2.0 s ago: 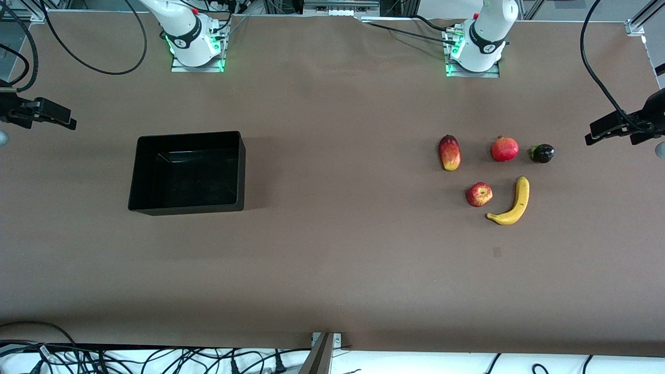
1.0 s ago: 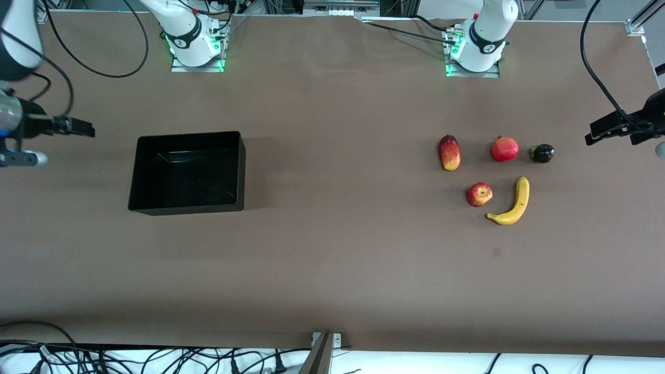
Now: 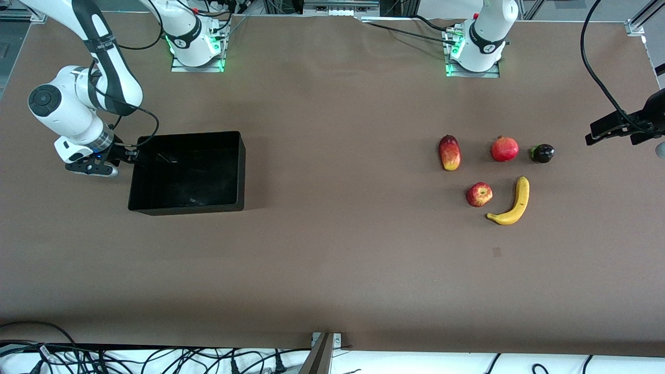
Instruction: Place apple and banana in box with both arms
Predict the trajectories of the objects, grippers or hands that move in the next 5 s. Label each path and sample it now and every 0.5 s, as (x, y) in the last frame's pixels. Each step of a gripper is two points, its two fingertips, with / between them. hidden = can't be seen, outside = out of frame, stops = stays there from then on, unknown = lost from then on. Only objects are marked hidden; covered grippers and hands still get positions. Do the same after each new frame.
black box: (187, 172) (192, 176) (197, 179) (257, 177) (331, 175) (374, 175) (385, 178) stops
robot's left gripper: (588, 141)/(630, 141) (588, 141)/(630, 141) (589, 141)/(630, 141) (591, 143)/(632, 142) (588, 143)/(630, 143) (589, 143)/(630, 143) (572, 164)/(612, 164) (531, 180)/(568, 184) (532, 182)/(570, 185) (511, 193)/(545, 197) (490, 192)/(520, 199)
robot's right gripper: (118, 164)/(144, 167) (136, 166)/(144, 167) (146, 169)/(148, 169) (188, 170)/(189, 170) (296, 162)/(297, 162) (331, 163)/(332, 163) (327, 170)/(339, 170) (242, 161)/(277, 167) (155, 146)/(194, 149) (101, 128)/(141, 125) (79, 120)/(120, 121)

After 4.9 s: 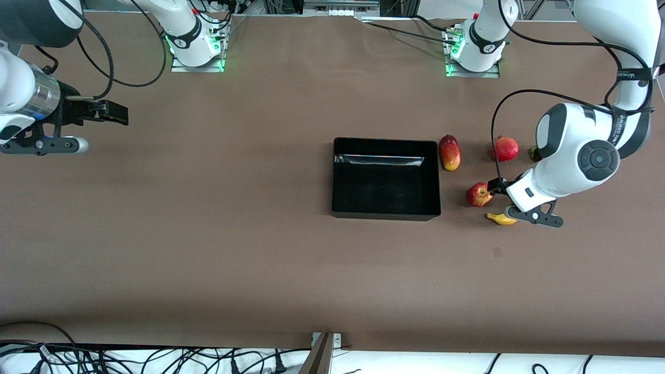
red-yellow apple: (479, 194) (479, 194) (479, 194) (479, 194) (477, 196) (436, 178) (399, 162) hidden hidden (355, 165) (355, 165)
robot's left gripper: (492, 193)/(523, 200) (475, 186)/(502, 198) (470, 183)/(494, 198) (466, 187)/(489, 202) (469, 193)/(486, 204) (427, 173)/(447, 182) (368, 155)/(387, 161) (353, 162)/(371, 167) (348, 163)/(366, 168) (354, 168)/(381, 175) (429, 173)/(459, 184)
robot's right gripper: (83, 121)/(124, 121) (60, 126)/(99, 125) (45, 133)/(87, 132) (34, 122)/(76, 122) stops

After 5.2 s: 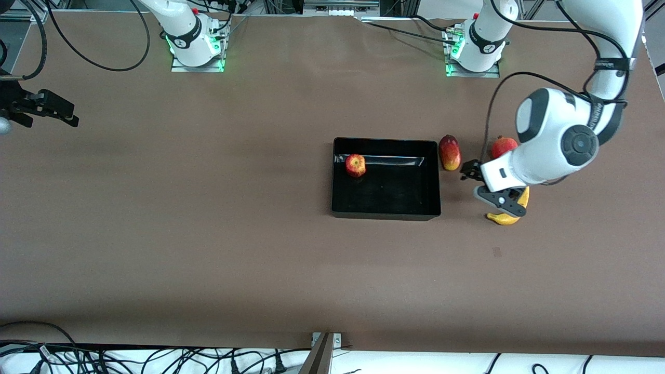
yellow banana: (513, 205) (513, 205) (513, 205) (509, 203) (492, 198) (433, 175) (394, 158) (396, 164) (398, 170) (400, 176) (401, 178)
robot's left gripper: (464, 178)/(491, 192) (510, 195)/(534, 214) (511, 199)/(532, 218) (512, 205)/(521, 214) (491, 199)/(499, 207) (431, 172)/(436, 182) (396, 156)/(402, 164) (397, 164)/(402, 172) (401, 172)/(407, 180) (401, 176)/(407, 184) (402, 175)/(413, 190)

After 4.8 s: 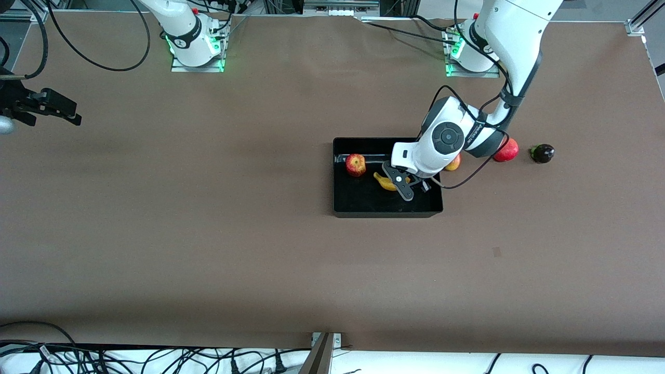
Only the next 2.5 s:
robot's left gripper: (402, 176)/(408, 185) (403, 174)/(420, 196) (446, 165)/(472, 188) (511, 148)/(548, 167) (557, 140)/(598, 149) (555, 130)/(596, 134)

